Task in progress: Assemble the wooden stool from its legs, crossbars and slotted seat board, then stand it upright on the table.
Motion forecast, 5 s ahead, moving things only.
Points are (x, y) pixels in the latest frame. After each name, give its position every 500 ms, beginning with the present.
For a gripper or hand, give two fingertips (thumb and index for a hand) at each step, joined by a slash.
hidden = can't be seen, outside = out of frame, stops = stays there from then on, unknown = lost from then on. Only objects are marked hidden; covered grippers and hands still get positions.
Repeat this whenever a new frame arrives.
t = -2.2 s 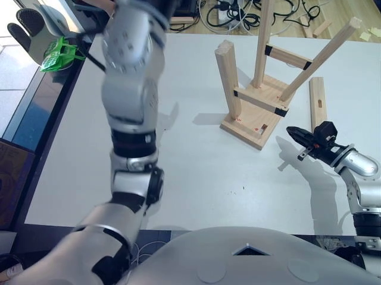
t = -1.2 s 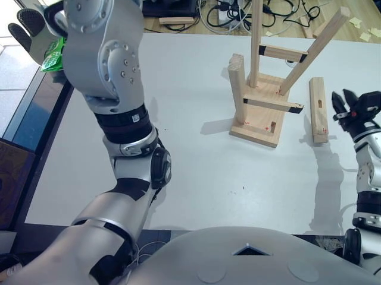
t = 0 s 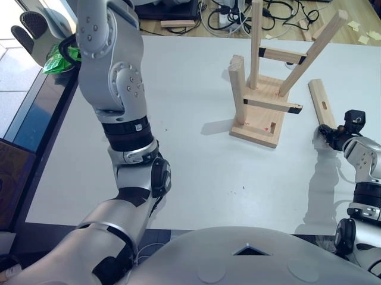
wooden leg with slot: (324, 109) (336, 107) (352, 89) (352, 74) (347, 96) (374, 211) (373, 206) (371, 202) (342, 159) (335, 148) (335, 148)
right gripper: (320, 126)/(337, 127) (326, 121)/(343, 123) (339, 104)/(356, 107) outside outside outside outside outside outside (364, 123)/(380, 121) (352, 125)/(379, 121)

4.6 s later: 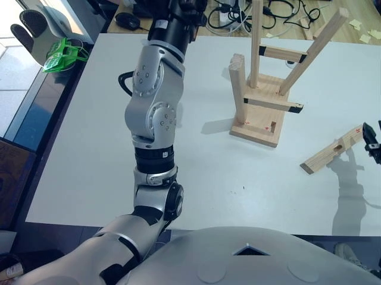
wooden leg with slot: (335, 148) (335, 148) (335, 148) (335, 148) (337, 151) (348, 129) (371, 67) (317, 13) (279, 5) hidden hidden
right gripper: (364, 123)/(380, 121) (349, 126)/(379, 121) (335, 129)/(372, 127) (330, 141)/(359, 148) (329, 151)/(352, 157) (341, 126)/(355, 130) (371, 47)/(376, 50) outside (269, 0)/(280, 0) (264, 0)/(280, 0) (257, 0)/(280, 0)
human hand on the left: outside outside outside outside outside (65, 17)/(70, 18) outside (102, 28)/(97, 36) (103, 27)/(98, 33) (100, 28)/(96, 35) (95, 31)/(92, 39)

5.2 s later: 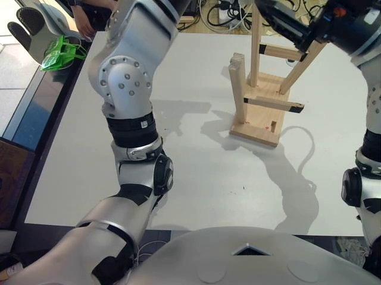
wooden leg with slot: hidden hidden hidden hidden hidden hidden hidden hidden hidden (351, 3) (358, 36)
human hand on the left: (93, 32)/(90, 40) outside (96, 26)/(93, 33) (95, 28)/(91, 36) (101, 24)/(97, 31) (104, 23)/(100, 30) (103, 23)/(99, 30) (103, 23)/(99, 30) (103, 24)/(99, 30) (102, 25)/(98, 32) (107, 25)/(102, 32)

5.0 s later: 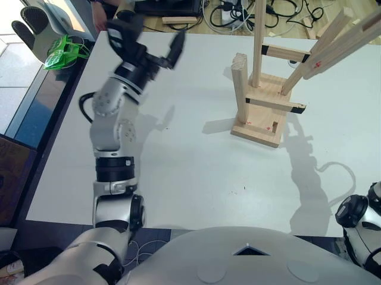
wooden stool frame with slotted seat: (270, 83) (274, 84) (279, 84) (281, 84) (279, 85) (272, 84) (280, 81) stops
wooden leg with slot: (358, 36) (342, 79) (342, 95) (341, 91) (340, 93) (335, 88) (340, 81) (339, 83) stops
left gripper: (142, 15)/(183, 30) (207, 64)/(237, 83) (230, 76)/(260, 96) (226, 70)/(256, 88) (222, 67)/(253, 83) (220, 64)/(252, 79) (214, 58)/(247, 71) (214, 62)/(246, 75) (214, 62)/(245, 75) (211, 60)/(243, 72) (201, 52)/(235, 59)
right gripper: outside (370, 66)/(379, 66) (371, 74)/(380, 75) (367, 70)/(377, 72) (355, 80)/(367, 81) (342, 79)/(356, 78) (311, 101)/(331, 95) (312, 123)/(329, 113) (344, 88)/(355, 87) (367, 51)/(374, 60) (332, 62)/(340, 67)
human hand on the left: (107, 25)/(102, 32) (96, 29)/(92, 38) (99, 31)/(95, 39) (101, 30)/(96, 39) (92, 33)/(89, 41) (91, 35)/(87, 43) (95, 33)/(92, 42) (93, 32)/(90, 40) (91, 34)/(88, 43) (90, 36)/(86, 46) (93, 38)/(89, 47)

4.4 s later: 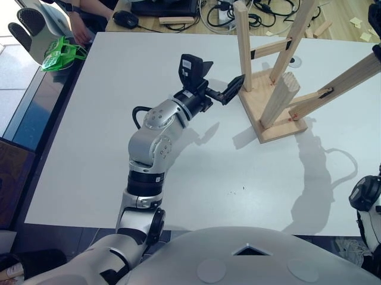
wooden stool frame with slotted seat: (280, 82) (280, 82) (280, 81) (280, 81) (279, 80) (280, 80) (299, 83) (298, 88) (296, 92) (292, 93) (287, 89)
wooden leg with slot: (340, 85) (340, 85) (339, 85) (339, 85) (339, 84) (339, 84) (352, 68) (346, 67) (340, 65) (331, 61) (317, 52)
left gripper: (213, 62)/(245, 75) (203, 54)/(237, 62) (193, 46)/(229, 49) (188, 43)/(225, 44) (186, 43)/(224, 45) (109, 45)/(140, 27) (115, 49)/(146, 31) (121, 49)/(152, 31) (126, 49)/(159, 31) (136, 62)/(172, 48) (152, 95)/(196, 90)
right gripper: (374, 49)/(380, 58) (339, 60)/(346, 65) (304, 71)/(312, 73) (296, 66)/(309, 69) (305, 49)/(326, 58) (191, 10)/(205, 5) (269, 65)/(281, 61) (266, 78)/(276, 72) (263, 91)/(271, 83) (261, 99)/(268, 89) outside
human hand on the left: (90, 36)/(86, 46) (93, 37)/(88, 47) (95, 39)/(91, 48) (92, 39)/(88, 48) (84, 39)/(80, 47) (86, 37)/(82, 45) (86, 37)/(82, 45) (86, 37)/(81, 45) (85, 37)/(81, 45) (91, 33)/(87, 41) (108, 24)/(104, 31)
human hand on the right: (113, 15)/(108, 21) outside outside outside (108, 21)/(104, 29) (110, 21)/(105, 28) (110, 21)/(106, 28) (110, 21)/(106, 29) (109, 21)/(105, 29) (109, 21)/(105, 29) outside

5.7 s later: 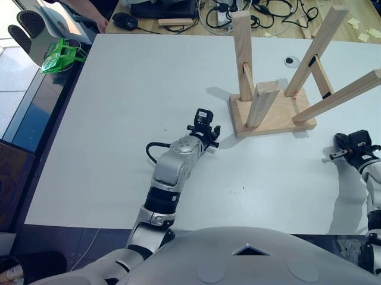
wooden stool frame with slotted seat: (287, 89) (287, 89) (285, 89) (282, 90) (279, 87) (276, 78) (272, 72) (270, 71) stops
wooden leg with slot: (317, 52) (317, 52) (315, 52) (313, 53) (309, 54) (302, 53) (296, 55) (293, 58) (291, 63) (288, 71) (286, 75)
left gripper: (210, 123)/(219, 126) (227, 123)/(230, 125) (227, 125)/(230, 128) (227, 127)/(230, 130) (224, 127)/(227, 129) (219, 119)/(222, 122) (215, 110)/(218, 112) (212, 105)/(215, 107) (211, 100)/(214, 102) (211, 96)/(213, 97) (210, 94)/(213, 95)
right gripper: (336, 135)/(340, 134) (317, 125)/(320, 123) (314, 126)/(316, 123) (311, 127)/(313, 123) (310, 129)/(313, 125) (312, 125)/(315, 121) (311, 119)/(314, 115) (310, 116)/(313, 112) (310, 113)/(314, 109) (311, 109)/(315, 106) (311, 107)/(315, 105)
human hand on the left: (107, 25)/(104, 33) (107, 24)/(101, 32) (97, 29)/(93, 37) (87, 35)/(85, 42) (92, 32)/(90, 40) (93, 27)/(90, 34) (88, 26)/(85, 32) (88, 26)/(84, 32) (93, 27)/(89, 34) (102, 27)/(98, 34) (105, 26)/(101, 33)
human hand on the right: outside outside outside (109, 26)/(105, 31) (110, 25)/(106, 31) (109, 24)/(104, 31) (107, 25)/(101, 32) (107, 25)/(101, 32) (110, 20)/(105, 27) (114, 12)/(110, 18) (115, 11)/(111, 17)

